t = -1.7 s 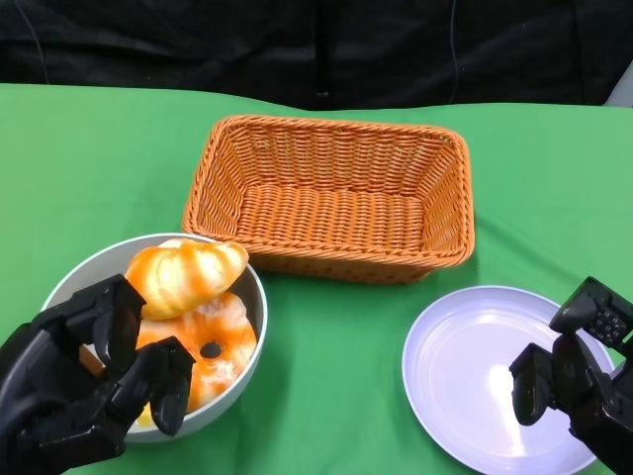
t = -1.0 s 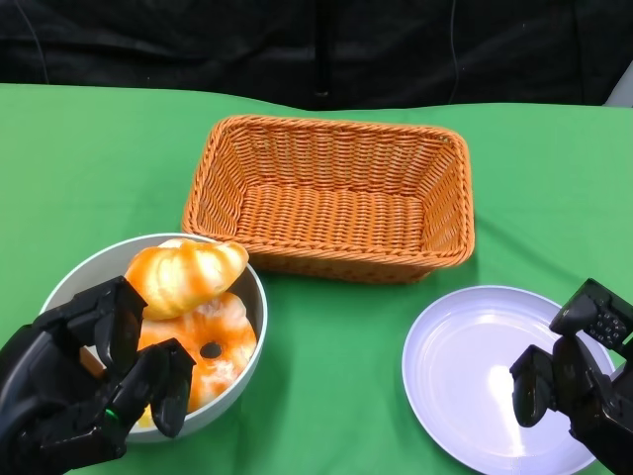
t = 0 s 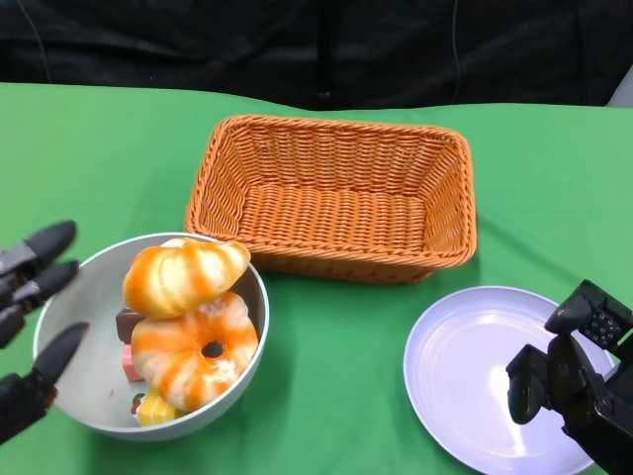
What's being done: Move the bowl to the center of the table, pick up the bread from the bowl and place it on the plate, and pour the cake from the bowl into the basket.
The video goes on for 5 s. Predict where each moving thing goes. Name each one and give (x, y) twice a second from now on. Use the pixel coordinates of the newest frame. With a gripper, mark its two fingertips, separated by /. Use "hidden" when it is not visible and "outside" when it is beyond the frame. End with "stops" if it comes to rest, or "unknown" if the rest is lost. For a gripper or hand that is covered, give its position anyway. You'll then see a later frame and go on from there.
grey bowl: (149, 337) (149, 337) (149, 337) (149, 337) (149, 337) (149, 337) (150, 337) (159, 342) (178, 353) (198, 365) (202, 368)
orange striped ring bread: (185, 279) (185, 279) (185, 279) (185, 279) (185, 279) (185, 279) (185, 279) (194, 285) (218, 298) (242, 312) (247, 316)
orange striped ring bread: (193, 351) (193, 351) (193, 351) (193, 351) (193, 351) (193, 351) (193, 351) (200, 358) (216, 376) (233, 394) (236, 400)
yellow cake slice: (152, 408) (152, 408) (152, 408) (152, 408) (152, 408) (152, 408) (152, 408) (157, 413) (170, 427) (182, 441) (184, 444)
chocolate cake slice: (137, 326) (137, 326) (137, 326) (137, 326) (137, 326) (137, 326) (137, 326) (146, 329) (168, 338) (190, 347) (194, 349)
pink cake slice: (140, 362) (140, 362) (140, 362) (140, 362) (140, 362) (140, 362) (140, 362) (147, 366) (165, 374) (182, 383) (186, 386)
left gripper: (85, 325)/(73, 225) (69, 316)/(47, 221) (53, 307)/(21, 218) (34, 290)/(0, 215) (7, 243)/(0, 213) (5, 231)/(8, 210) (19, 235)/(31, 208) (37, 232)/(58, 205) (59, 235)/(86, 206) (82, 238)/(115, 208) (91, 238)/(125, 208)
right gripper: (559, 337)/(546, 328) (555, 339)/(542, 329) (552, 340)/(539, 330) (548, 341)/(535, 332) (541, 343)/(528, 333) (539, 343)/(525, 333) (537, 342)/(524, 333) stops

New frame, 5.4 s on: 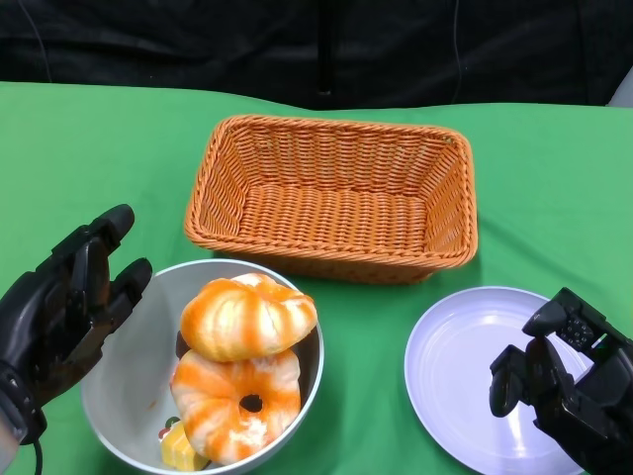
grey bowl: (202, 369) (207, 366) (213, 363) (217, 360) stops
orange striped ring bread: (247, 318) (246, 310) (244, 302) (242, 295) (235, 293) stops
orange striped ring bread: (236, 402) (245, 389) (254, 376) (261, 365) (259, 360) stops
yellow cake slice: (184, 445) (202, 441) (220, 436) (235, 432) (237, 429) stops
pink cake slice: (186, 387) (191, 388) (197, 389) stops
left gripper: (96, 238)/(130, 209) (89, 257)/(124, 226) (83, 275)/(118, 244) (81, 293)/(118, 261) (98, 308)/(137, 275) (113, 309)/(152, 276) (129, 306)/(166, 274) (123, 300)/(158, 261) (100, 296)/(125, 246) (109, 305)/(115, 254) (117, 307)/(115, 253)

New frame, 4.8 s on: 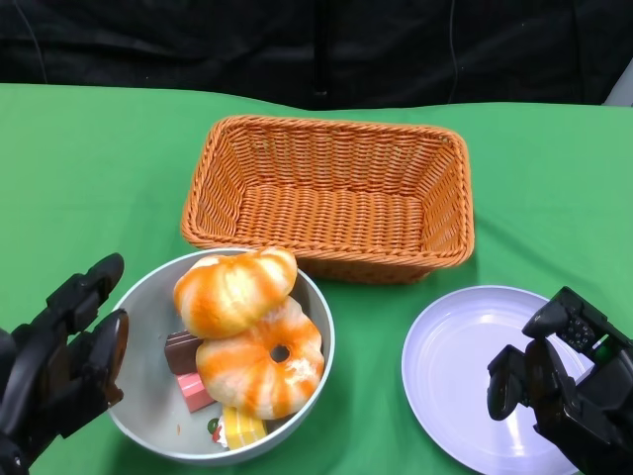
left gripper: (122, 312)/(120, 257) (109, 300)/(108, 247) (96, 289)/(96, 238) (84, 283)/(85, 232) (70, 276)/(73, 225) (74, 275)/(76, 226) (76, 274)/(78, 226) (76, 272)/(79, 225) (80, 277)/(78, 230) (95, 285)/(92, 240) (120, 292)/(119, 252)
right gripper: (536, 340)/(523, 332) (535, 338)/(522, 329) (534, 335)/(522, 327) (535, 334)/(523, 325) (535, 333)/(523, 325) (533, 336)/(521, 327) (532, 334)/(520, 325) (532, 330)/(520, 322) (522, 337)/(520, 333) (514, 343)/(520, 341) (515, 343)/(521, 340)

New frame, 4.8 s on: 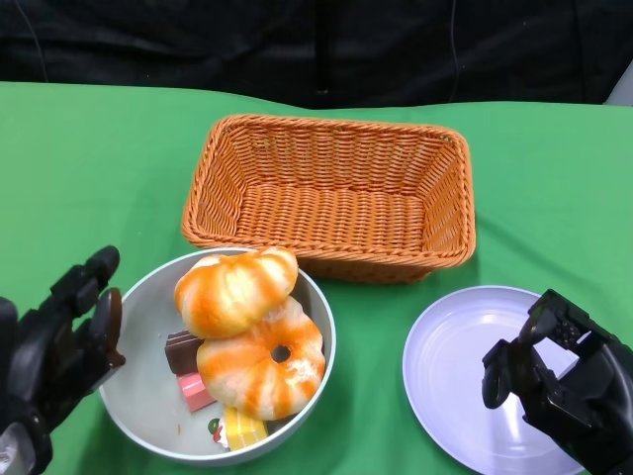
grey bowl: (217, 356) (223, 356) (229, 356) (237, 356) (256, 355) (271, 355) stops
orange striped ring bread: (235, 292) (242, 292) (248, 292) (257, 292) (276, 291) (290, 291) stops
orange striped ring bread: (261, 357) (267, 357) (273, 357) (282, 357) (300, 358) (314, 358) stops
yellow cake slice: (239, 426) (245, 426) (251, 426) (260, 426) (277, 426) (291, 426) stops
chocolate cake slice: (192, 350) (198, 350) (204, 350) (212, 349) (230, 348) (243, 347) stops
pink cake slice: (201, 388) (206, 388) (212, 387) (220, 387) (237, 386) (250, 386) stops
left gripper: (115, 290)/(115, 249) (127, 295)/(125, 256) (139, 299)/(136, 263) (152, 302)/(148, 268) (169, 300)/(167, 266) (183, 298)/(180, 264) (186, 293)/(174, 259) (182, 305)/(156, 261) (180, 338)/(160, 289) (177, 372)/(164, 318) (166, 422)/(149, 361)
right gripper: (514, 343)/(520, 339) (516, 343)/(522, 340) (517, 343)/(523, 341) (518, 343)/(524, 341) (518, 343)/(524, 341) (518, 342)/(522, 339) (507, 342)/(502, 322) (458, 344)/(450, 273) (410, 340)/(384, 265) (363, 337)/(319, 256) (335, 324)/(279, 251)

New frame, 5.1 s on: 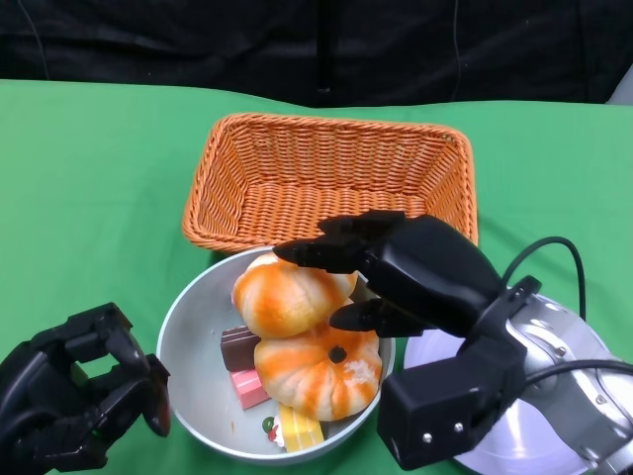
orange striped ring bread: (294, 291) (290, 291) (287, 299) (305, 289) (327, 269) (436, 281) (535, 311) (556, 335) (546, 333) (491, 339) (497, 382)
left gripper: (163, 434)/(143, 371) (164, 452)/(150, 391) (171, 451)/(156, 390) (172, 448)/(162, 390) (176, 444)/(165, 388) stops
right gripper: (330, 321)/(274, 250) (326, 320)/(267, 255) (315, 323)/(266, 282) (323, 313)/(296, 283) (355, 300)/(323, 265) (464, 313)/(430, 270) (558, 341)/(525, 294) (572, 367)/(545, 318) (556, 367)/(532, 303) (537, 359)/(530, 250) (544, 352)/(550, 231)

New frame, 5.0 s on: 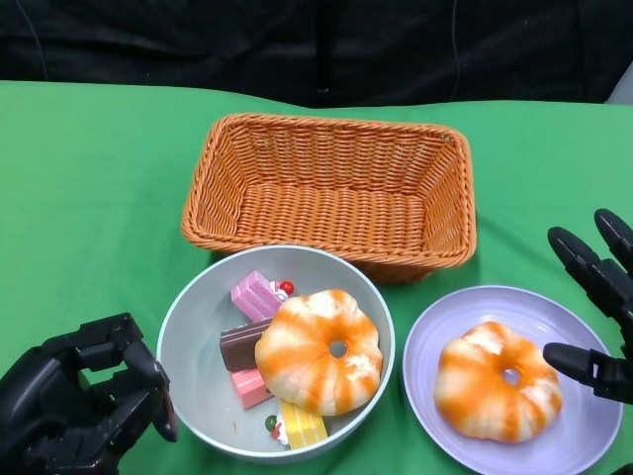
grey bowl: (276, 354) (276, 354) (276, 354) (276, 354) (276, 354) (276, 354) (273, 351) (253, 342) (248, 339) stops
orange striped ring bread: (318, 352) (318, 352) (318, 352) (318, 352) (318, 352) (318, 352) (315, 349) (297, 335) (293, 332) stops
yellow cake slice: (297, 424) (297, 424) (297, 424) (297, 424) (297, 424) (297, 424) (295, 420) (281, 406) stops
chocolate cake slice: (249, 344) (249, 344) (249, 344) (249, 344) (249, 344) (249, 344) (246, 342) (226, 337) stops
pink cake slice: (254, 385) (254, 385) (254, 385) (254, 385) (254, 385) (254, 385) (252, 383) (236, 376) stops
purple cake slice: (261, 297) (261, 297) (261, 297) (261, 297) (261, 297) (261, 297) (257, 295) (233, 290) (228, 289) stops
left gripper: (173, 440)/(163, 387) (175, 440)/(167, 385) (177, 439)/(169, 384) (182, 437)/(172, 383) (177, 428)/(161, 372) (171, 421)/(153, 364) (149, 418)/(127, 357) (136, 413)/(105, 352) (135, 409)/(102, 348) (137, 406)/(103, 345) (140, 404)/(105, 342)
right gripper: (544, 352)/(550, 231) (498, 326)/(482, 286) (441, 314)/(408, 333) (375, 422)/(323, 368) (363, 432)/(309, 350) (356, 444)/(303, 346) (350, 430)/(307, 328) (335, 407)/(307, 305) (332, 401)/(305, 298) (341, 400)/(312, 294) (339, 396)/(309, 288)

